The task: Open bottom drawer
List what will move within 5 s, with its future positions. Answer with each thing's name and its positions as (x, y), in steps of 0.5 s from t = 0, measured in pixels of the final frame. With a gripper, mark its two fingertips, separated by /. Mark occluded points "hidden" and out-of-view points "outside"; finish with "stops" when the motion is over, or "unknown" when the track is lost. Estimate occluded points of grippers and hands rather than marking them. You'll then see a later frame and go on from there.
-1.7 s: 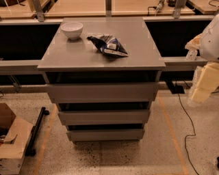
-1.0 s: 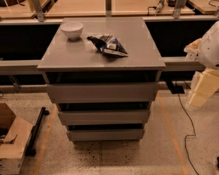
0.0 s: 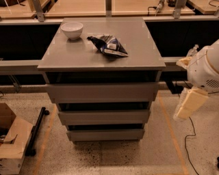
white robot gripper with yellow fingers: (177, 63)/(177, 119) (161, 78)/(158, 126) (145, 93)/(139, 133) (146, 97)/(140, 136) (146, 102)/(142, 139) (145, 110)/(140, 145) (144, 117)/(139, 150) (141, 123)/(136, 154) (136, 125)/(130, 154) (134, 125)/(128, 151) (134, 124)/(128, 149)

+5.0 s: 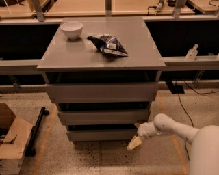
grey bottom drawer: (105, 134) (105, 134) (105, 134) (105, 134) (105, 134) (105, 134) (105, 134) (105, 134) (105, 136) (105, 137) (105, 138)
white robot gripper with yellow fingers: (134, 124)/(128, 149) (134, 128)/(127, 152) (134, 131)/(127, 155) (135, 130)/(127, 152) (134, 128)/(126, 150) (134, 126)/(124, 147) (133, 125)/(123, 145) (132, 126)/(121, 145) (129, 130)/(121, 142) (126, 133)/(121, 142) (129, 131)/(121, 148)

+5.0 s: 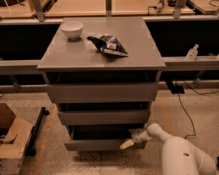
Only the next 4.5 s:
grey bottom drawer: (105, 138) (105, 141) (105, 143) (105, 143) (105, 143) (105, 144) (105, 144) (105, 145) (105, 148) (105, 151)
white robot gripper with yellow fingers: (129, 131)/(121, 148) (131, 138)/(120, 155) (131, 141)/(120, 158) (131, 141)/(121, 160) (132, 144)/(121, 162) (132, 146)/(122, 164) (132, 147)/(121, 164) (132, 148)/(122, 164) (132, 152)/(123, 166) (133, 156)/(125, 168)

